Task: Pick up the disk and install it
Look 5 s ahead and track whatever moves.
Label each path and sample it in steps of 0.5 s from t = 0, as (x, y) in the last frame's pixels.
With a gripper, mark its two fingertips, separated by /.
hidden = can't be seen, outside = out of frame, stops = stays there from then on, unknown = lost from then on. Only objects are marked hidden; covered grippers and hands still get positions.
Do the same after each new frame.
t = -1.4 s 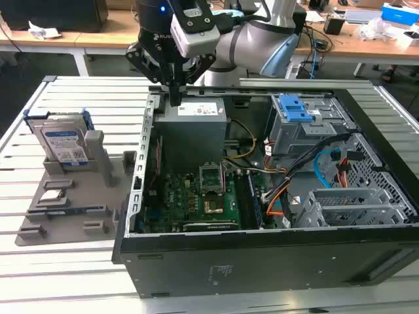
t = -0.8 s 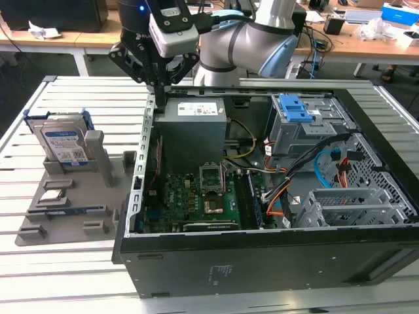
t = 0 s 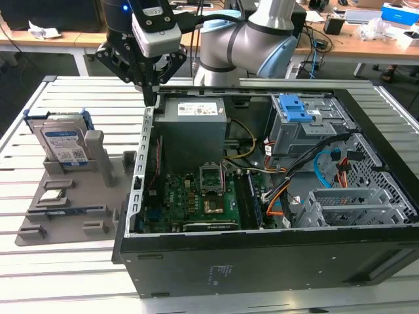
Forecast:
black two-finger gripper: (147, 106)/(153, 105) (140, 106)/(145, 105) (132, 106)/(137, 105) (124, 106)/(130, 105) (116, 106)/(122, 105) (109, 106)/(115, 105) (103, 106)/(109, 105) (96, 106)/(102, 105) (88, 106)/(94, 105) (78, 106)/(84, 105) (69, 106)/(74, 105)

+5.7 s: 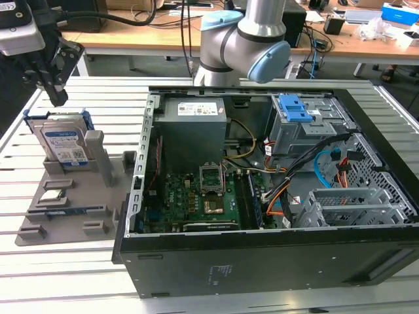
black two-finger gripper: (56, 106)/(62, 105) (49, 106)/(55, 105) (41, 106)/(47, 105) (34, 106)/(39, 105) (25, 106)/(31, 105) (18, 106)/(24, 105) (12, 106)/(17, 104) (8, 106)/(11, 104) (3, 105)/(6, 104) (0, 105)/(2, 103) outside

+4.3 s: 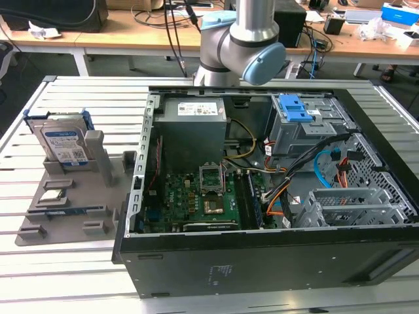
black two-finger gripper: (0, 105)/(2, 103) outside outside outside outside outside outside outside (13, 111)/(19, 109) stops

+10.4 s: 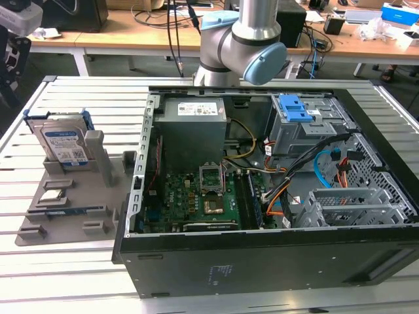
black two-finger gripper: (12, 109)/(17, 106) (12, 109)/(17, 106) (12, 109)/(16, 105) (12, 109)/(16, 105) (12, 109)/(16, 105) (12, 109)/(15, 105) (12, 109)/(15, 105) (12, 109)/(14, 105) (12, 109)/(14, 105) (11, 111)/(16, 101) (10, 112)/(19, 98)

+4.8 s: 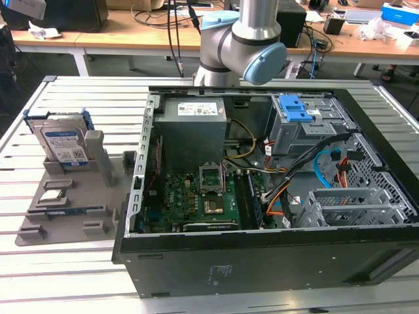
black two-finger gripper: (10, 113)/(18, 99) (11, 112)/(20, 96) (12, 111)/(23, 94) (12, 111)/(25, 91) (13, 110)/(27, 89) (15, 110)/(29, 88) (17, 109)/(30, 88) (19, 108)/(32, 87) (21, 107)/(33, 86) (22, 108)/(35, 89) (24, 110)/(36, 91)

